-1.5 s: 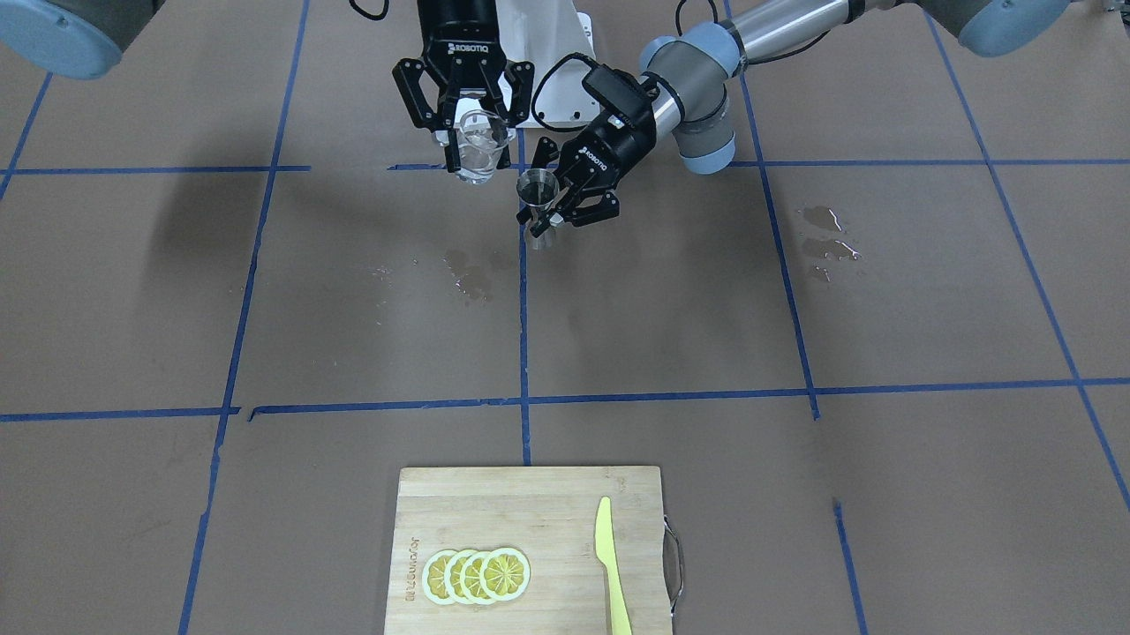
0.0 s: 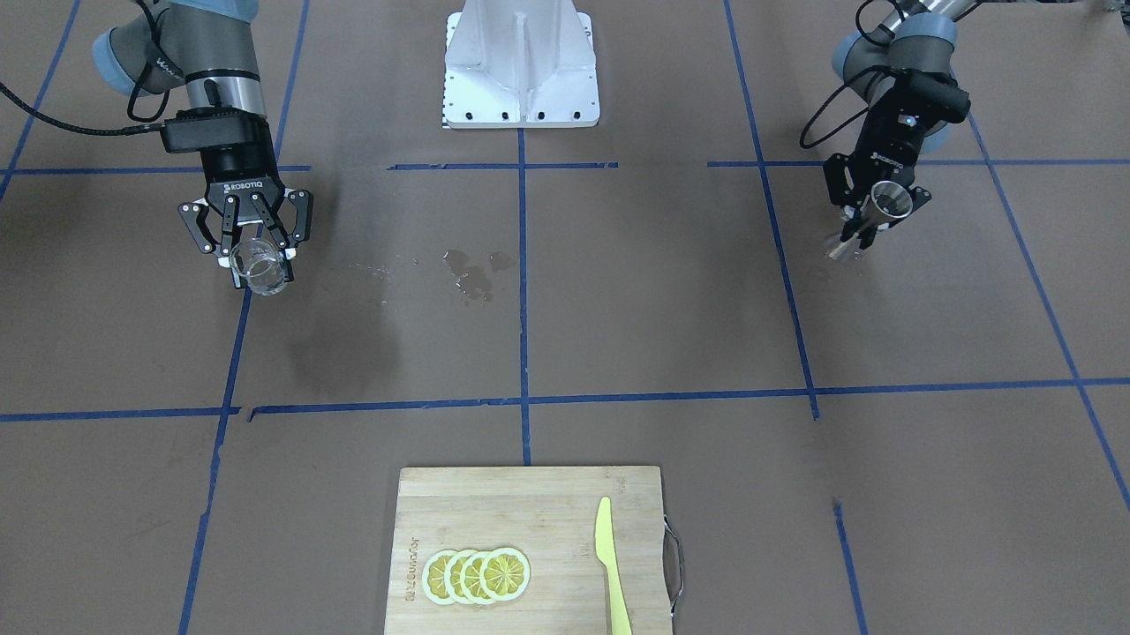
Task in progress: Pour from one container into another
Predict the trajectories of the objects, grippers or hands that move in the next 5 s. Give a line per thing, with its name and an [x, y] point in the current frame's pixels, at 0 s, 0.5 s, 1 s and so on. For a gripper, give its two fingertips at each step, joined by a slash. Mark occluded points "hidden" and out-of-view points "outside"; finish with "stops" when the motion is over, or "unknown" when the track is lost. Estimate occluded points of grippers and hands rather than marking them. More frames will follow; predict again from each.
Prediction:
steel jigger: [872, 219] [883, 225] [894, 231] [895, 233] [892, 234] [889, 234] [884, 233] [880, 232] stops
robot's left gripper: [864, 247]/[849, 241] [906, 254]/[892, 251] [898, 255]/[883, 253] [904, 257]/[889, 256] [896, 258]/[883, 256] [888, 257]/[875, 254] [885, 255]/[872, 253] stops

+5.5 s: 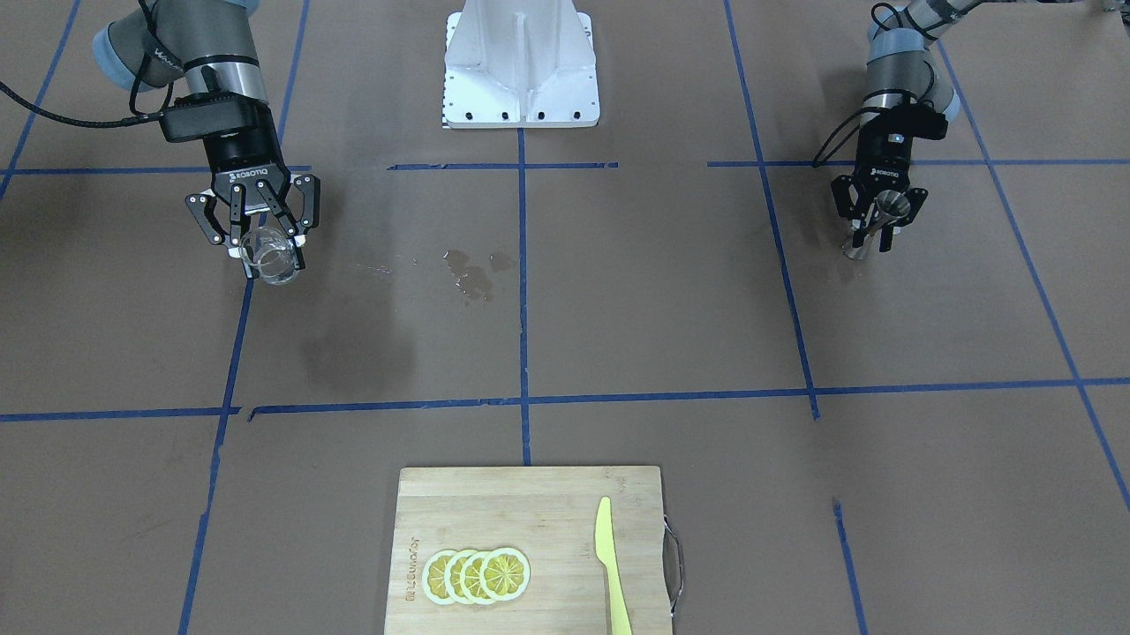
clear glass measuring cup: [272, 254] [272, 253] [273, 252] [274, 250] [276, 249] [277, 249] [259, 251] [240, 253] [212, 266] [183, 279] [212, 260]
robot's left gripper: [884, 252]/[859, 248] [896, 249]/[851, 241] [907, 236]/[851, 224] [891, 222]/[838, 202] [912, 202]/[860, 180] [955, 183]/[901, 162] [994, 223]/[935, 206] [1098, 322]/[1022, 309] outside/[1110, 344] outside outside
robot's right gripper: [297, 275]/[256, 283] [298, 274]/[257, 282] [299, 272]/[258, 280] [301, 270]/[260, 278] [303, 270]/[262, 278] [304, 269]/[263, 278] [296, 274]/[255, 282] [271, 276]/[231, 283] [234, 290]/[195, 296] [207, 301]/[171, 307] [237, 280]/[202, 286]

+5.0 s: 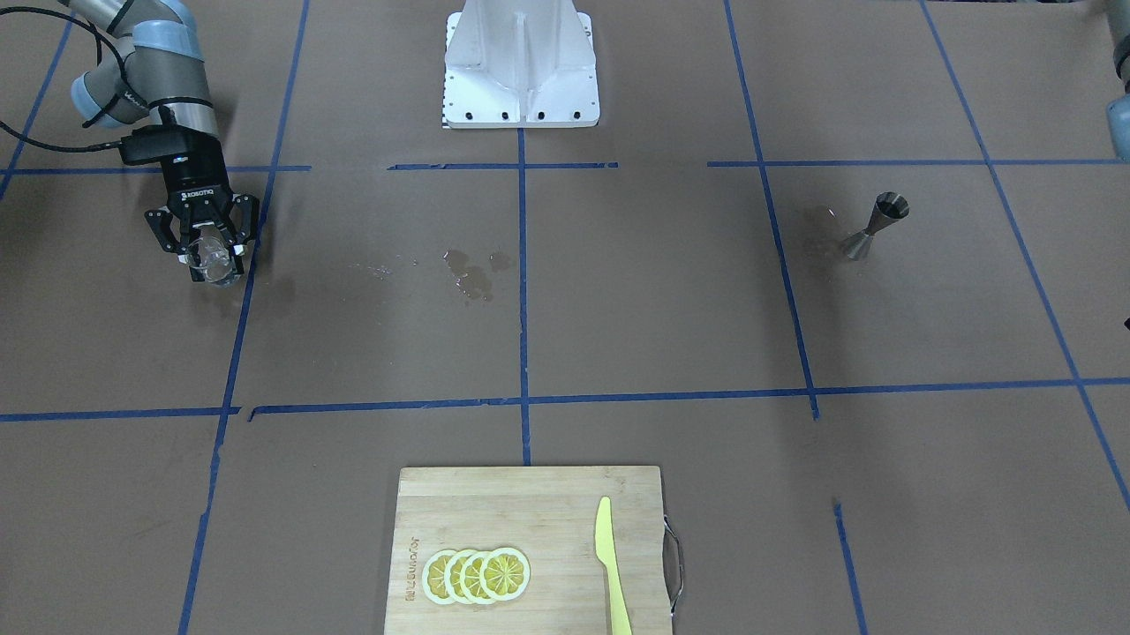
robot's right gripper: [238, 279]/[203, 285] [247, 277]/[213, 283] [246, 280]/[212, 285] [245, 282]/[211, 287] [253, 277]/[203, 285] [261, 270]/[200, 281] [265, 268]/[205, 279] [265, 261]/[205, 274] [240, 228]/[179, 244] [226, 190]/[170, 209] [148, 186]/[93, 203]

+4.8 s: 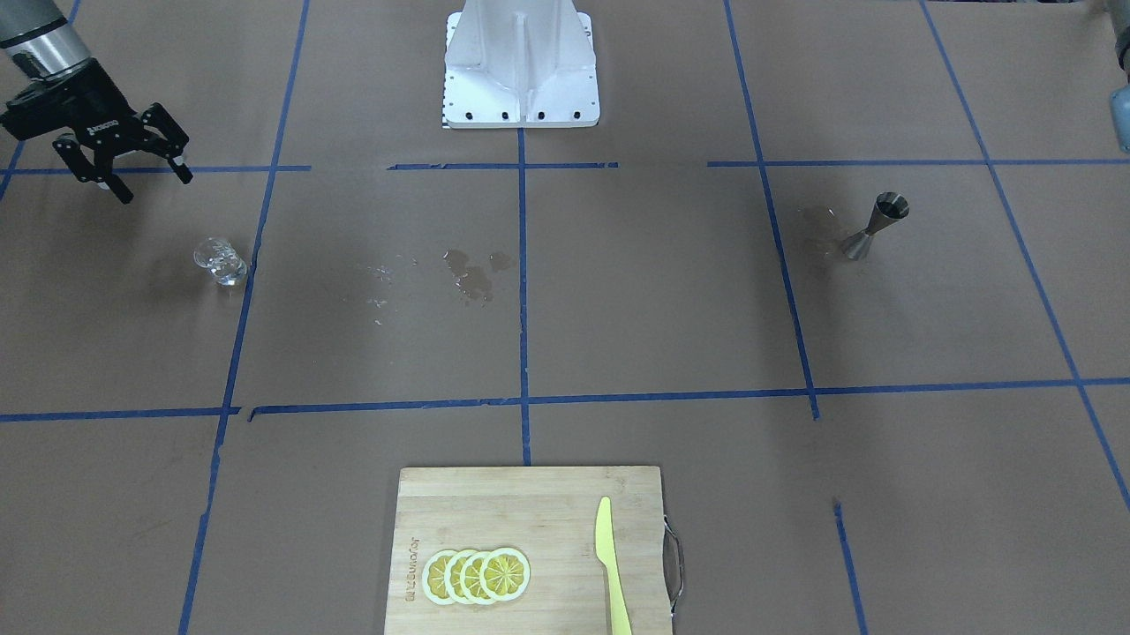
robot's right gripper: [196, 185]/[140, 203] [86, 201]/[25, 218] outside outside outside outside outside outside outside stops

